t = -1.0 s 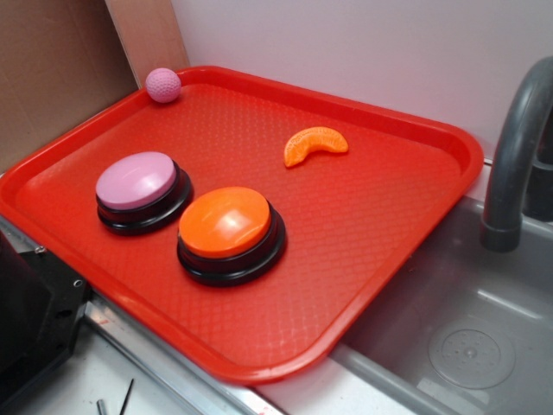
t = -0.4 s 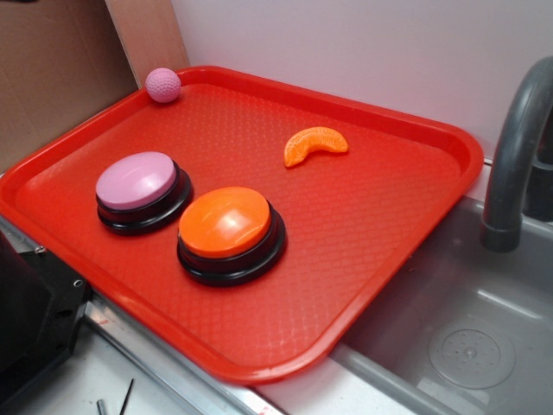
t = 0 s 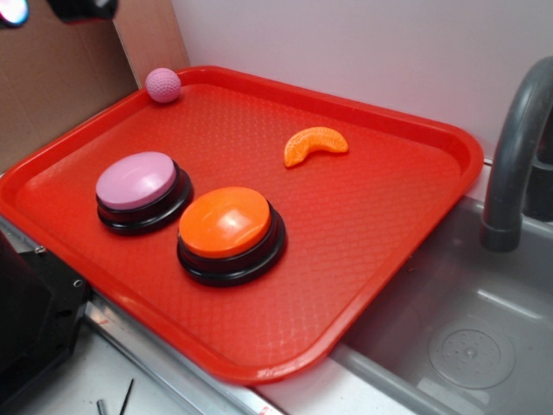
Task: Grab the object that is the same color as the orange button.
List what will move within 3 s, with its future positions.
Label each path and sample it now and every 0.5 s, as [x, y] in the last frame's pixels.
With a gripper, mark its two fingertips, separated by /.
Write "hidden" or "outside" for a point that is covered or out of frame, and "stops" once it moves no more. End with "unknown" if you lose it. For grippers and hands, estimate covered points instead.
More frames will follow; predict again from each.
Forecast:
orange toy fruit slice: [314, 144] [314, 144] [314, 143] [312, 142] [311, 138] [300, 141] [280, 121]
robot's right gripper: [31, 23]/[102, 17] [137, 69]/[206, 61] [214, 112]/[280, 110] [267, 146]/[329, 152] [292, 155]/[344, 160] [301, 156]/[334, 159] [274, 141]/[309, 143]

